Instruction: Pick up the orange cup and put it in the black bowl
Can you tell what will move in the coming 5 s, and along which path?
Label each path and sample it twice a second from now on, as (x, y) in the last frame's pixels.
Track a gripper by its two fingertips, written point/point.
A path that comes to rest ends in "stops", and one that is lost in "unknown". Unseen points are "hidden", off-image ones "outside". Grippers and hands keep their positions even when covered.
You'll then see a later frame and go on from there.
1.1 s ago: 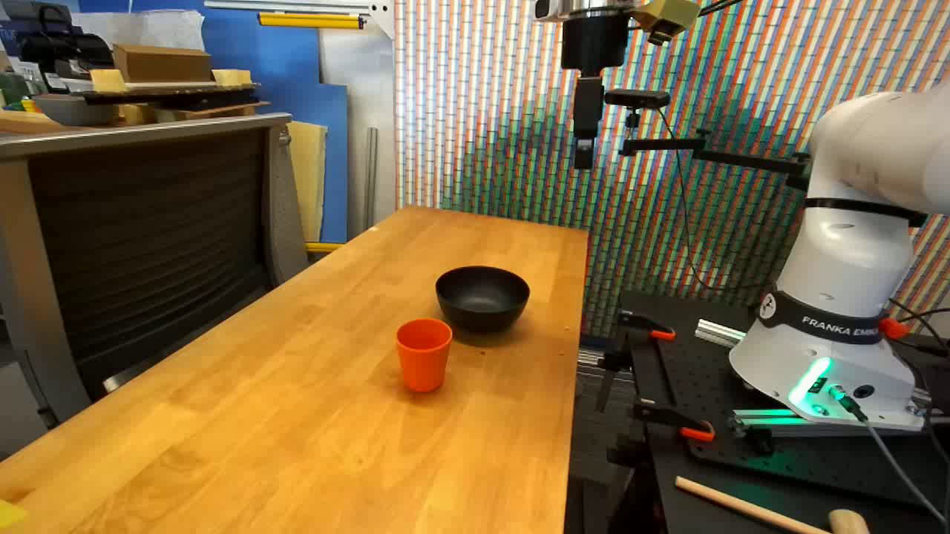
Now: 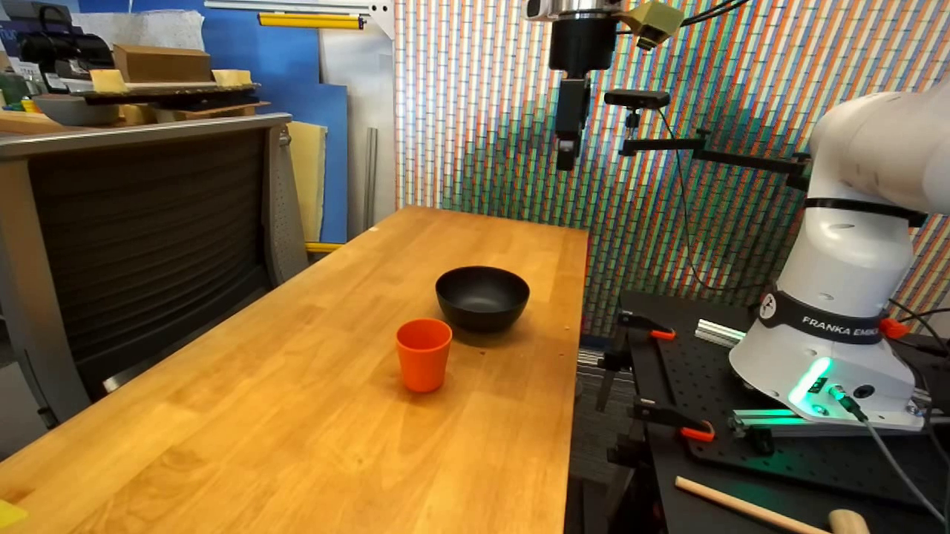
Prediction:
orange cup: (423, 355) (423, 355) (423, 355) (423, 355) (423, 355) (423, 355) (423, 355) (431, 353) (444, 300) (471, 268) (483, 276)
gripper: (569, 157)/(563, 170) (477, 183)/(459, 199) (424, 244)/(400, 261) (424, 280)/(396, 296) (449, 292)/(421, 309) (465, 298)/(442, 322) (455, 308)/(437, 331) (449, 330)/(445, 336) (448, 292)/(446, 294) (494, 242)/(493, 243) (503, 263)/(501, 264)

